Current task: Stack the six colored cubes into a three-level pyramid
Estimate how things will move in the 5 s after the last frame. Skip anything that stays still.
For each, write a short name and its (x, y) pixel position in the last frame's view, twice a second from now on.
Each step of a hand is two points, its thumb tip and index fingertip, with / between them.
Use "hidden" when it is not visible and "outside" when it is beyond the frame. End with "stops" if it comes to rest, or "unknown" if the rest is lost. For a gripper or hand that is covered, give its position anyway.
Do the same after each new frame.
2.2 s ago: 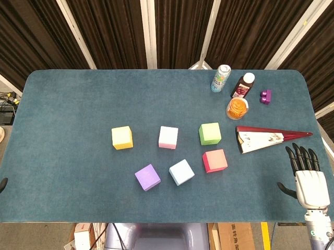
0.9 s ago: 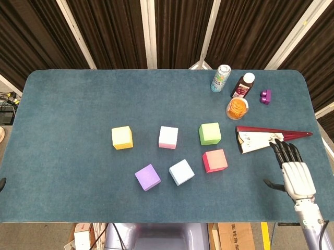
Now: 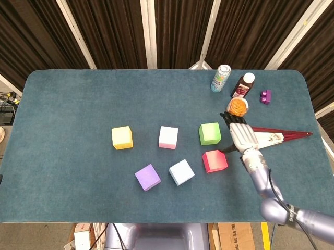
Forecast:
green cube: (210, 134) (210, 134) (210, 134) (210, 134) (209, 134) (208, 136) (202, 137) (197, 144) (198, 139) (194, 139) (189, 138)
right robot hand: (220, 151)/(221, 114) (214, 148)/(212, 117) (211, 146)/(209, 118) (209, 144)/(207, 122) (206, 142)/(206, 121) (204, 143)/(204, 123) (199, 145)/(198, 125) (192, 151)/(193, 130) (191, 146)/(193, 126) (188, 146)/(189, 126) (182, 145)/(184, 125)

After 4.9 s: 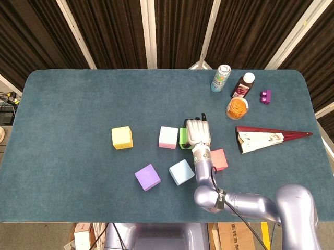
robot's right hand: (189, 133) (189, 130) (184, 131) (182, 129) (188, 133) (188, 134) (190, 134) (188, 137) (187, 135) (185, 134) (184, 134)

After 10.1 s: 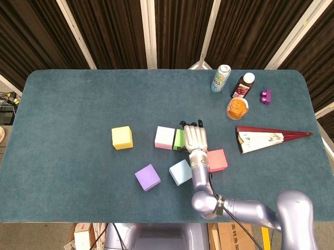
left robot hand: outside outside outside outside (24, 168)/(14, 134) (49, 162)/(48, 126) (75, 154)/(77, 118) (100, 152)/(100, 117) (113, 150)/(113, 117) (120, 147)/(120, 119) (122, 144)/(122, 121)
right robot hand: (177, 148)/(181, 123) (179, 151)/(181, 122) (183, 151)/(185, 117) (214, 150)/(223, 113) (262, 162)/(277, 124) (280, 184)/(293, 148) (292, 183)/(306, 147) (296, 183)/(313, 147) (297, 182)/(314, 146) (299, 181)/(317, 145) (299, 180)/(318, 145)

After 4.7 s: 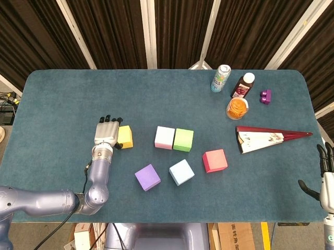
yellow cube: (122, 137) (122, 136) (126, 133) (131, 130) (136, 127) (140, 129) (142, 131) (144, 132) (146, 133) stops
left robot hand: (122, 145)/(122, 120) (122, 144)/(122, 122) (126, 141)/(126, 120) (128, 138)/(134, 117) (131, 134)/(138, 114) (136, 137)/(142, 117) (139, 139)/(144, 118) (141, 140)/(146, 119) (143, 141)/(149, 120) (144, 142)/(150, 121) (146, 143)/(151, 122)

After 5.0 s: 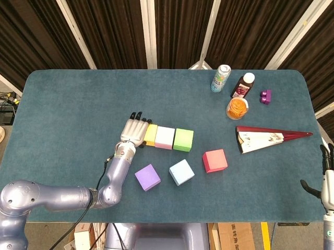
left robot hand: (146, 143)/(151, 122) (147, 144)/(152, 122) (147, 145)/(154, 120) (150, 141)/(158, 113) (110, 137)/(115, 104) (48, 159)/(40, 127) (35, 168)/(24, 137) (38, 168)/(28, 138) (39, 166)/(28, 136) stops
right robot hand: (301, 181)/(321, 145) (302, 181)/(321, 145) (302, 181)/(321, 145) (301, 181)/(320, 146) (281, 183)/(292, 146) (251, 181)/(251, 145) (233, 177)/(227, 143) (222, 173)/(213, 142) (217, 170)/(209, 145) (216, 169)/(209, 146) (215, 169)/(210, 148)

